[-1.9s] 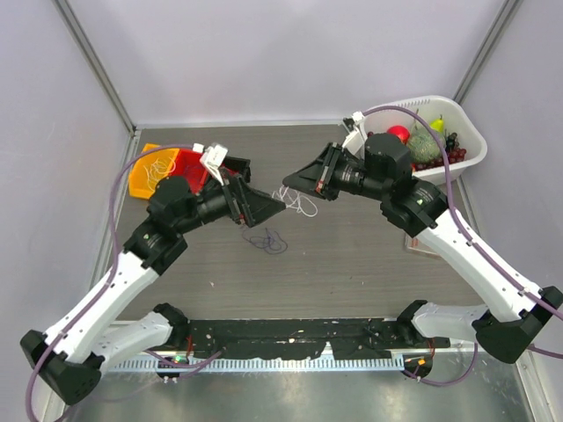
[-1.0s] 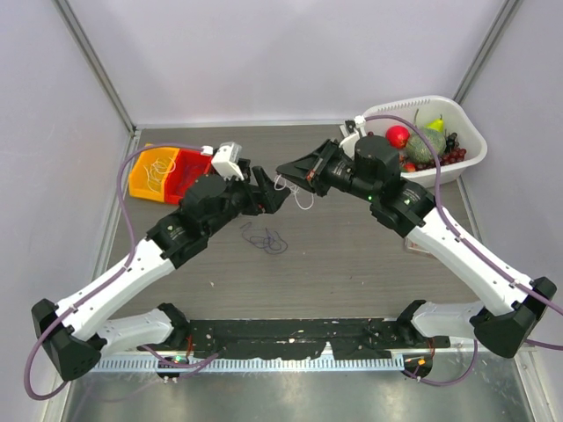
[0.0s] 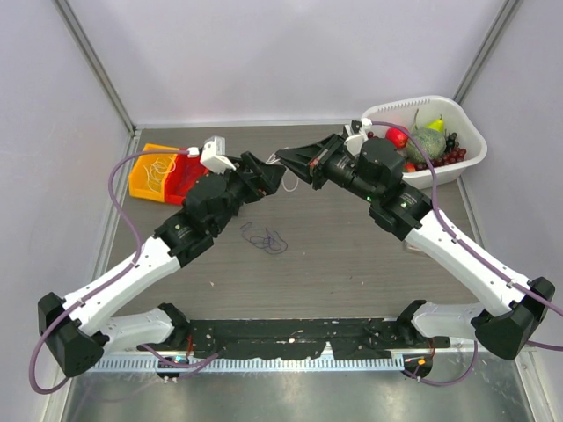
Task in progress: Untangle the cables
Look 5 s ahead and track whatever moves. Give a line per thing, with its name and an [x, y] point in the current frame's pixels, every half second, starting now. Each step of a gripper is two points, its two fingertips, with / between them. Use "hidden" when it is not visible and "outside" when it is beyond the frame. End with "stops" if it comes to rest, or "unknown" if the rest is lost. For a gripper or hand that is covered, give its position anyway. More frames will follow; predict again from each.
white cable: [284, 171] [277, 159] [278, 160] [290, 142] [294, 158] [280, 185] [252, 180] [180, 169] [162, 167] [156, 171] [156, 171]
robot's left gripper: [261, 174]/[283, 166] [255, 164]/[278, 150] [249, 167]/[273, 152] [225, 213]/[250, 201] [235, 177]/[254, 178] [256, 167]/[269, 174] [245, 158]/[245, 158] [161, 146]/[162, 146] [142, 152]/[142, 152] [147, 165]/[161, 158] [181, 177]/[202, 170]
robot's right gripper: [277, 154]/[277, 154] [277, 151]/[277, 151] [277, 140]/[277, 140] [286, 92]/[286, 92] [279, 128]/[279, 128] [269, 156]/[269, 156] [263, 147]/[272, 159] [303, 171]/[316, 184] [321, 174]/[334, 185] [310, 198]/[325, 205] [277, 248]/[293, 246]

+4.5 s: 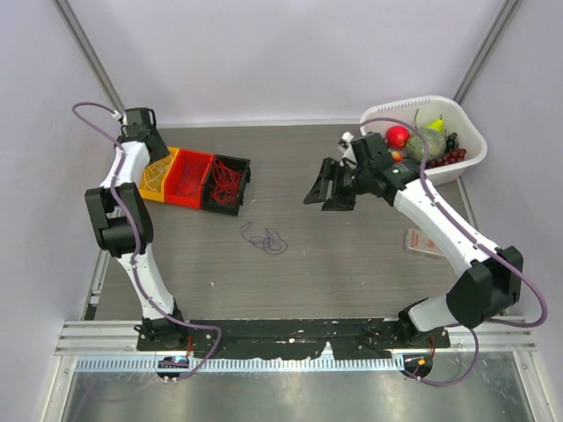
purple cable: [266, 240] [269, 239] [273, 239] [274, 239] [274, 240] [273, 239] [269, 235] [257, 219] [268, 237] [279, 255] [282, 260]
robot's left gripper: [145, 165]/[161, 156] [189, 185]/[208, 179] [227, 241]/[243, 236] [235, 234]/[249, 233] [241, 235]/[257, 235] [249, 232]/[250, 232] [193, 214]/[194, 214] [91, 208]/[91, 208] [178, 210]/[179, 210] [249, 244]/[251, 244] [249, 245]/[275, 249]
robot's right gripper: [306, 202]/[322, 208] [276, 249]/[292, 247] [280, 234]/[288, 233] [280, 226]/[294, 225] [282, 230]/[294, 229] [284, 230]/[289, 229] [326, 222]/[326, 222] [363, 196]/[363, 196] [327, 204]/[327, 204] [282, 239]/[282, 239] [284, 238]/[284, 238]

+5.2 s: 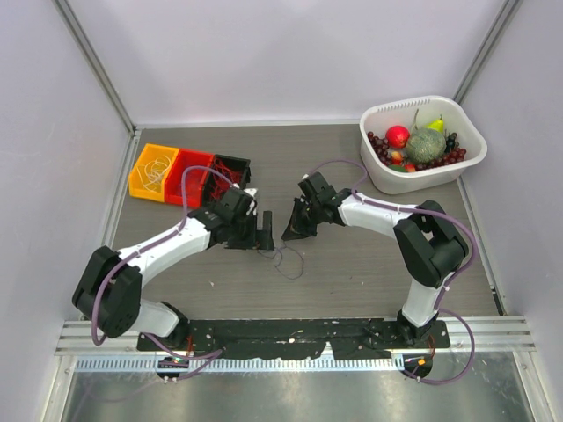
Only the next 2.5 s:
purple cable: [282, 259] [282, 255] [278, 248] [209, 194] [186, 180] [185, 183]
robot's left gripper: [246, 247]/[273, 247] [250, 253]/[273, 236] [259, 237]/[259, 237] [178, 165]/[179, 164] [174, 174]/[174, 173] [179, 179]/[191, 175]
robot's right gripper: [284, 238]/[284, 238] [283, 237]/[283, 237] [284, 235]/[291, 237] [304, 212]/[317, 213] [316, 225]/[328, 226] [319, 224]/[330, 226]

